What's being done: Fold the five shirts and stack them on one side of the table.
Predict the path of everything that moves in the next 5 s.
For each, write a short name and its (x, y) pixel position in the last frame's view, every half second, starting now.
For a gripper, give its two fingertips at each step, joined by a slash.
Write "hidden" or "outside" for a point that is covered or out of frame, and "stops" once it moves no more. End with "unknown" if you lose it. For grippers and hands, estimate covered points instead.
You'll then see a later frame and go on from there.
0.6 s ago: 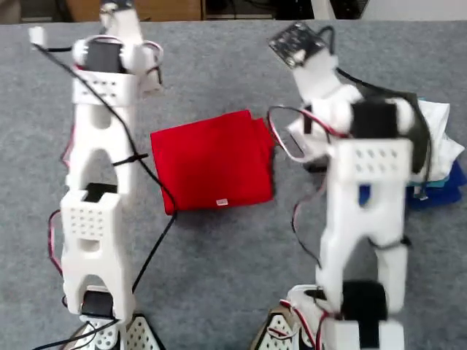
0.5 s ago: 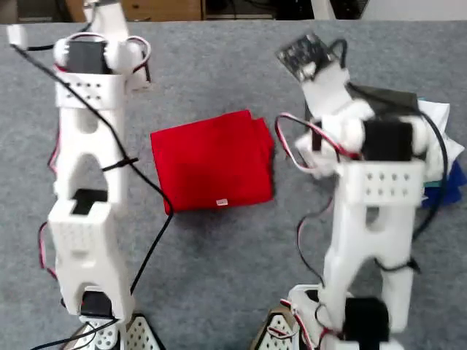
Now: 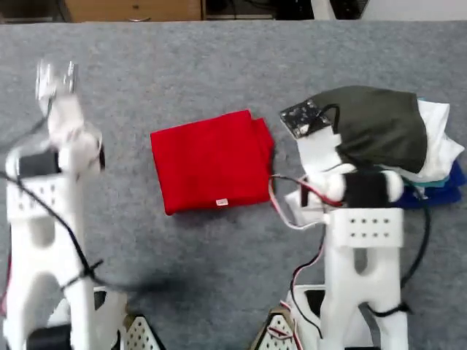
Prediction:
red folded shirt: (212, 163) (212, 163) (212, 163) (207, 160) (301, 118) (326, 122) (351, 127) (376, 131) stops
left gripper: (93, 166)/(83, 168) (96, 197)/(87, 199) (99, 227)/(91, 230) (99, 227)/(91, 230) (99, 227)/(91, 230) (101, 228)/(92, 230) (103, 229)/(94, 231) (104, 230)/(96, 232) (106, 230)/(97, 232) (106, 233)/(98, 235) (108, 238)/(100, 239)
right gripper: (308, 200)/(319, 196) (274, 182)/(290, 182) (241, 165)/(261, 168) (252, 152)/(258, 154) (328, 98)/(335, 99) (363, 111)/(371, 113) (398, 124)/(406, 127) (433, 137)/(442, 141) (358, 179)/(374, 181) (314, 214)/(324, 213) (304, 230)/(313, 229)

